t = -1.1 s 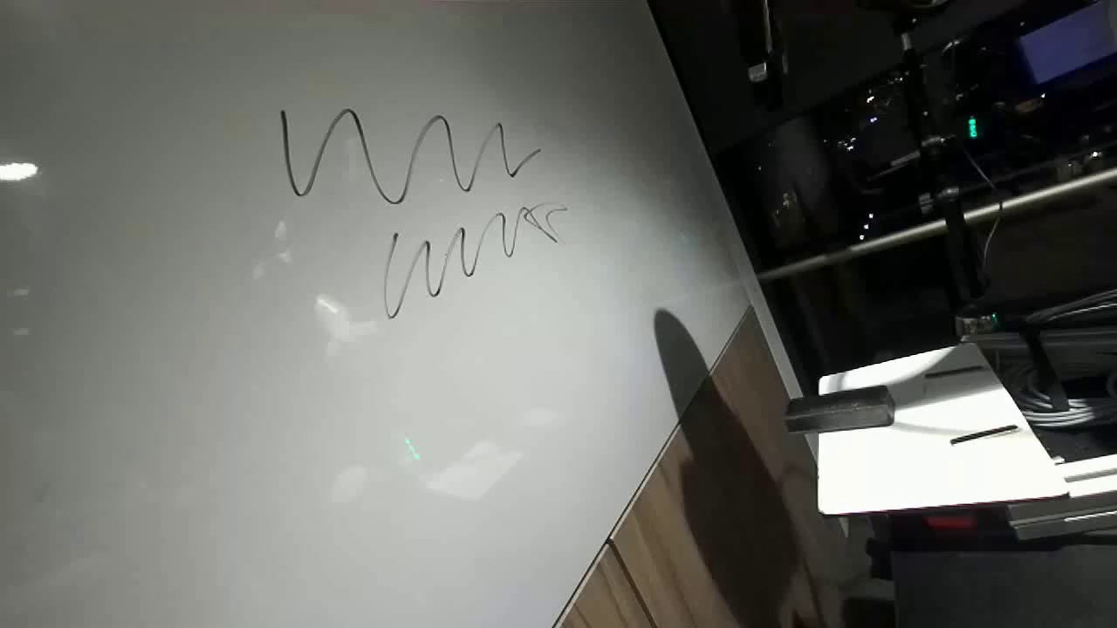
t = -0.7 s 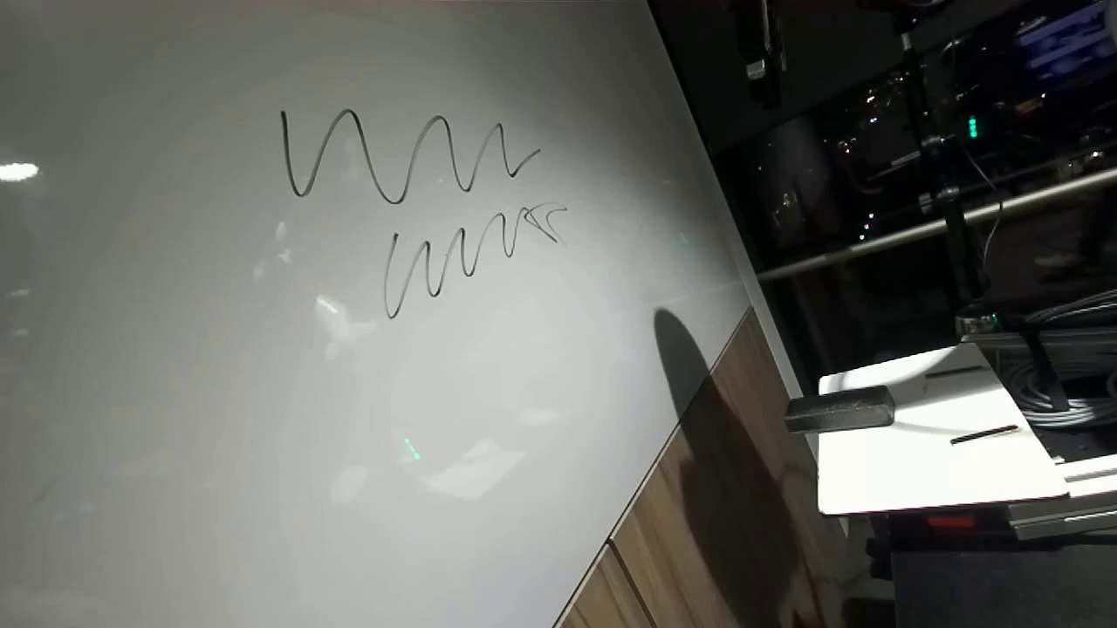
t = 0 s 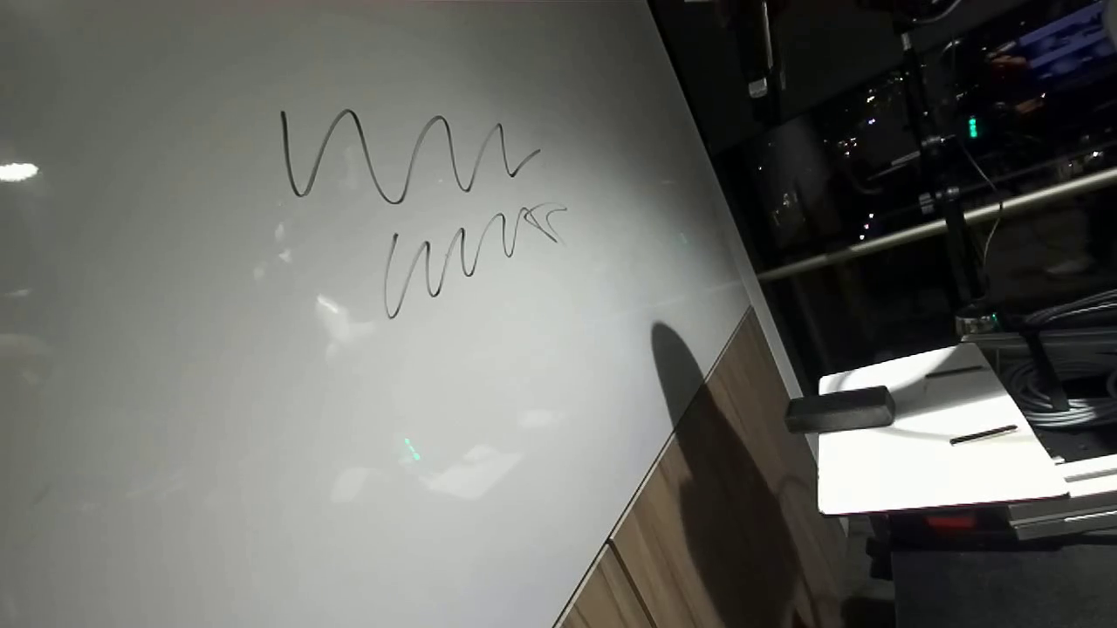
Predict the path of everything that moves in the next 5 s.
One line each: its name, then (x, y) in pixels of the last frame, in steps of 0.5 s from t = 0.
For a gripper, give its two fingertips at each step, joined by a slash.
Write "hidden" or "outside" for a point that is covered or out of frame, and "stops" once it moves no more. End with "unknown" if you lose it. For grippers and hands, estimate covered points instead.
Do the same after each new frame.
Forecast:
black whiteboard eraser: (840, 410) (840, 410) (840, 410) (840, 410) (840, 410) (840, 410) (840, 410) (840, 410) (840, 410) (792, 397) (738, 382)
gripper: (772, 126)/(764, 121) (777, 227)/(776, 234) (787, 314)/(784, 342) (827, 343)/(826, 377) (833, 371)/(833, 406) (829, 382)/(830, 417) (819, 386)/(820, 423) (821, 386)/(823, 424) (828, 391)/(831, 428) (828, 404)/(830, 427) (737, 374)/(732, 393)

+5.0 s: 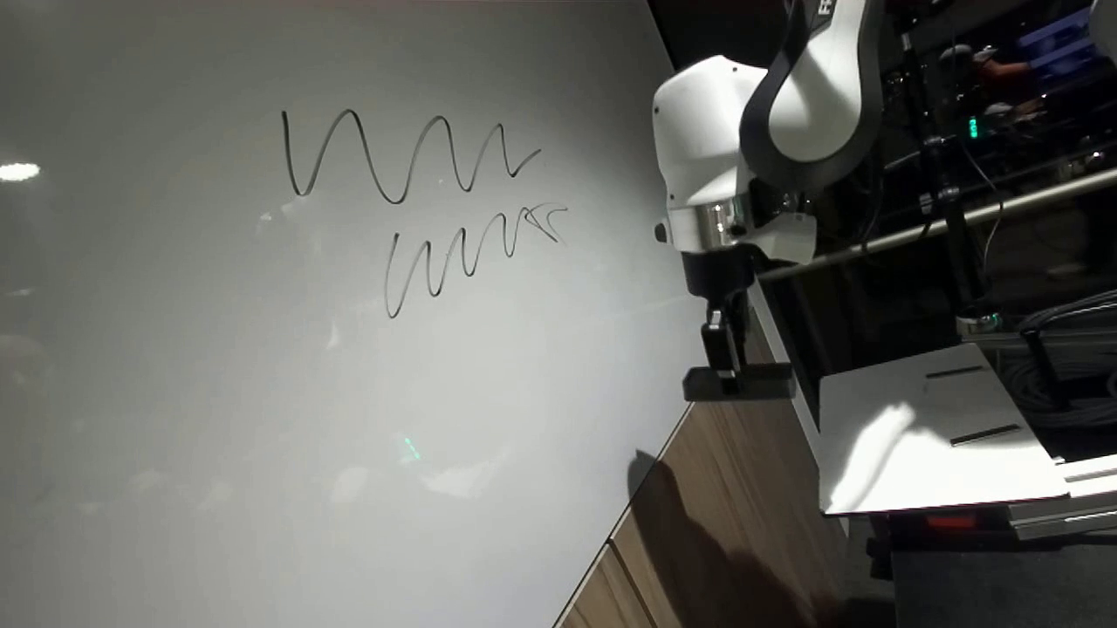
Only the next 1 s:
black whiteboard eraser: (738, 382) (577, 276) (438, 185)
gripper: (737, 374)/(732, 393) (567, 262)/(550, 274) (432, 165)/(402, 171)

